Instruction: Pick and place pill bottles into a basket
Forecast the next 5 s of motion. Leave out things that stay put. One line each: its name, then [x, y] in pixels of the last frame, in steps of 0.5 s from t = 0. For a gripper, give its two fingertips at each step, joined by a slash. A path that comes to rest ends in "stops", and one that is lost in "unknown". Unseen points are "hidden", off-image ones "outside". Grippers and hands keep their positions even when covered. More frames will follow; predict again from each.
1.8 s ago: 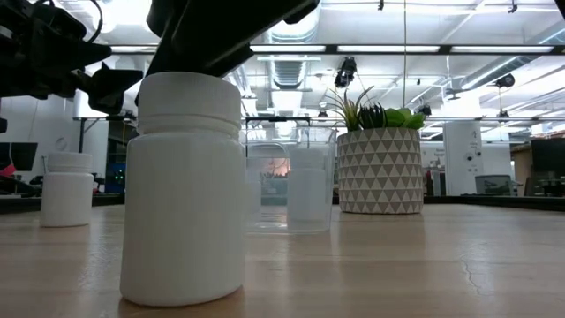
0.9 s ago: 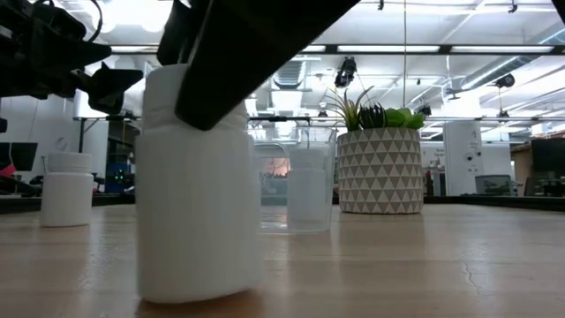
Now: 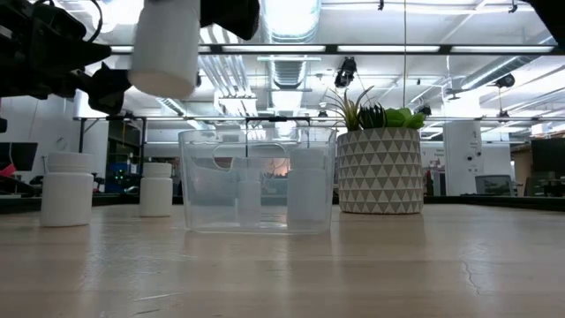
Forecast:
large white pill bottle: [168, 37] [202, 57] [223, 53] [235, 12] [313, 19] [291, 40] [298, 83] [305, 115] [312, 147] [313, 161] [311, 162]
robot's right gripper: outside/[171, 29] [181, 33]/[197, 54] [219, 32]/[231, 50] outside/[224, 1] [307, 1]/[311, 23] [287, 16]/[290, 36] [292, 63]/[295, 77] [297, 95]/[298, 106] [304, 121]/[304, 129] [303, 137]/[302, 144] [307, 135]/[302, 143]

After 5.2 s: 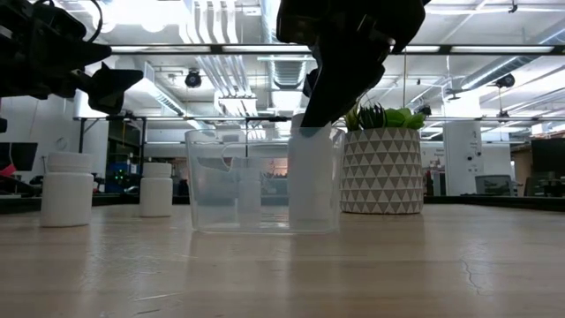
large white pill bottle: [311, 163] [306, 174] [301, 185] stops
robot's right gripper: [307, 135]/[302, 143] [308, 134]/[302, 144] [287, 93]/[282, 112] [245, 23]/[245, 51] outside/[247, 11] outside outside outside/[451, 4] [525, 21]/[487, 51] outside/[481, 16] [502, 56]/[470, 77]

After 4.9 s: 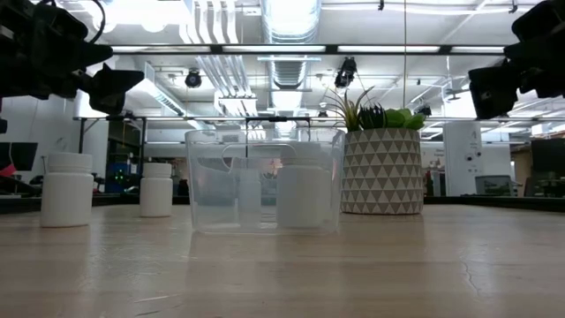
robot's left gripper: [141, 81]/[112, 61] [141, 81]/[112, 61] [141, 81]/[112, 61] [147, 63]/[125, 40] [149, 20]/outside [166, 9]/outside outside outside outside outside outside

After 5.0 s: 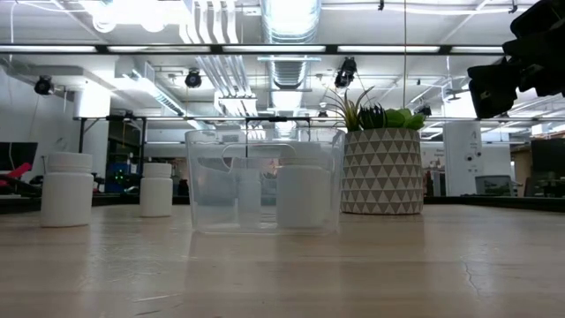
small white pill bottle: [67, 190] [67, 190] [67, 190] [67, 190] [67, 190] [67, 190] [67, 190] [67, 190] [67, 190] [76, 182] [101, 147]
robot's left gripper: outside [125, 9]/outside [45, 58]/[68, 52] [48, 91]/[73, 80] [49, 114]/[68, 104] [71, 124]/[86, 113] [53, 150]/[67, 141] [58, 157]/[71, 151] [59, 168]/[72, 163] [67, 165]/[75, 161] [99, 130]/[107, 121]

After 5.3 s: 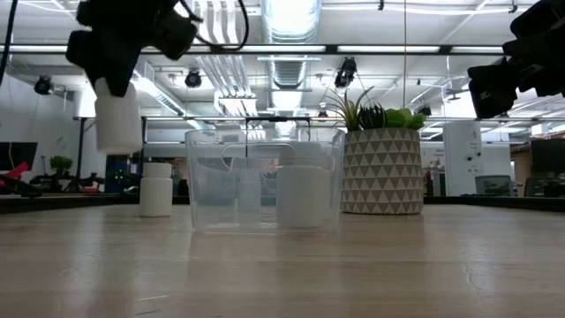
small white pill bottle: [118, 117] [161, 84] [202, 79] [234, 109] [252, 135] [252, 163] [253, 174] [254, 175] [255, 176] [258, 176] [261, 177]
robot's left gripper: [112, 101]/[119, 90] [141, 69]/[146, 57] [200, 63]/[204, 52] [223, 98]/[227, 92] [243, 123]/[247, 119] [247, 154]/[250, 153] [248, 159]/[250, 159] [248, 159]/[251, 159] [251, 159]/[253, 159] [251, 159]/[253, 159] [256, 160]/[263, 159]

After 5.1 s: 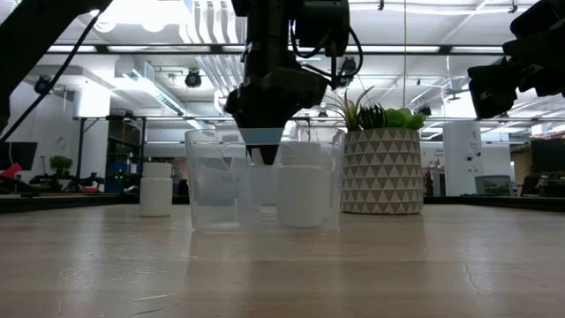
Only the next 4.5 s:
small white pill bottle: [262, 177] [258, 177] [260, 177] [260, 177] [258, 178] [257, 182] [256, 185] stops
robot's left gripper: [256, 160]/[264, 159] [249, 159]/[260, 159] [248, 159]/[260, 159] [252, 159]/[264, 158] [248, 159]/[260, 159] [248, 159]/[260, 159] [248, 159]/[261, 159] [245, 160]/[264, 159] [231, 125]/[248, 118] [205, 120]/[216, 116]

